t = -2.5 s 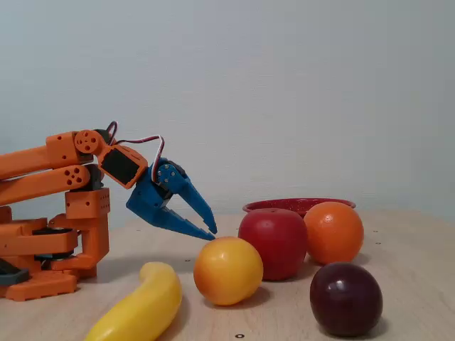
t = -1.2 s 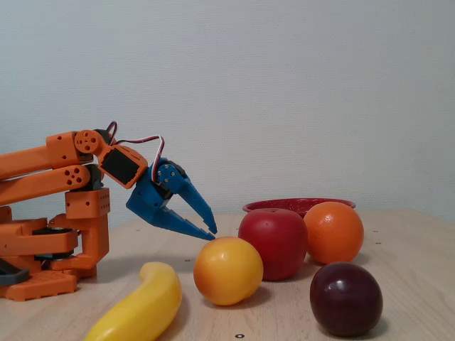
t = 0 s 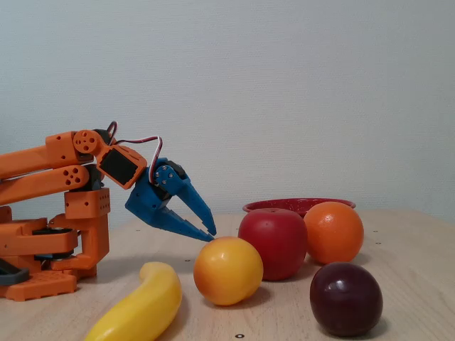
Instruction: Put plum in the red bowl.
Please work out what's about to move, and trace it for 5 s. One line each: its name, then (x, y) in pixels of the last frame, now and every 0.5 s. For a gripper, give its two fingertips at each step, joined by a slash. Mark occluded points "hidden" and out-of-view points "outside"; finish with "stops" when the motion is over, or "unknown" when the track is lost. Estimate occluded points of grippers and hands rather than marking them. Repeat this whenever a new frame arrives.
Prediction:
gripper: (205, 270)/(205, 270) (197, 269)/(197, 269) (204, 239)/(204, 239) (216, 217)/(216, 217) (257, 190)/(257, 190) (262, 216)/(286, 210) (274, 238)/(341, 228) (280, 264)/(362, 259) (283, 279)/(370, 279) (290, 294)/(380, 295) (297, 304)/(389, 304)

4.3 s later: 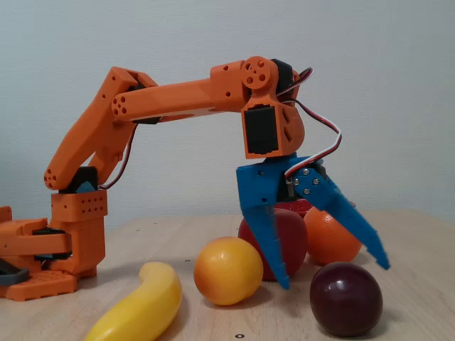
gripper: (288, 285)/(376, 285) (292, 303)/(383, 306) (303, 311)/(396, 310) (310, 313)/(404, 310) (309, 315)/(403, 313) (316, 312)/(403, 308) (320, 313)/(407, 307) (321, 313)/(408, 306) (320, 314)/(406, 308) (319, 315)/(406, 308) (313, 322)/(404, 317)

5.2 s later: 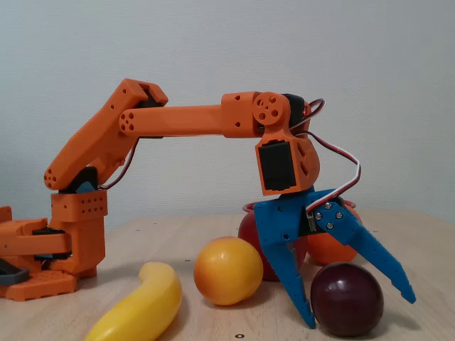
dark purple plum: (347, 299) (347, 299) (343, 298) (341, 236) (340, 174) (339, 112) (284, 102) (257, 123) (263, 166) (282, 196) (300, 211)
gripper: (313, 321)/(404, 317) (312, 322)/(400, 318) (313, 325)/(384, 321) (292, 312)/(357, 313) (295, 275)/(360, 270) (331, 143)/(376, 115) (277, 104)/(303, 81) (244, 130)/(267, 113) (250, 193)/(275, 186) (273, 216)/(297, 207) (292, 226)/(316, 212)

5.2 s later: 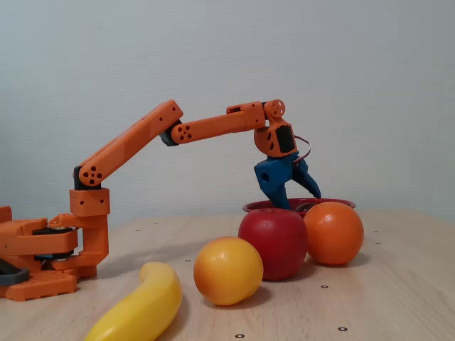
dark purple plum: (307, 216) (301, 219) stops
gripper: (291, 224)/(320, 207) (303, 187)/(328, 167) (305, 143)/(313, 136) (292, 113)/(292, 113) (234, 109)/(234, 109) (204, 169)/(204, 169) (217, 249)/(217, 249) (209, 265)/(209, 265) stops

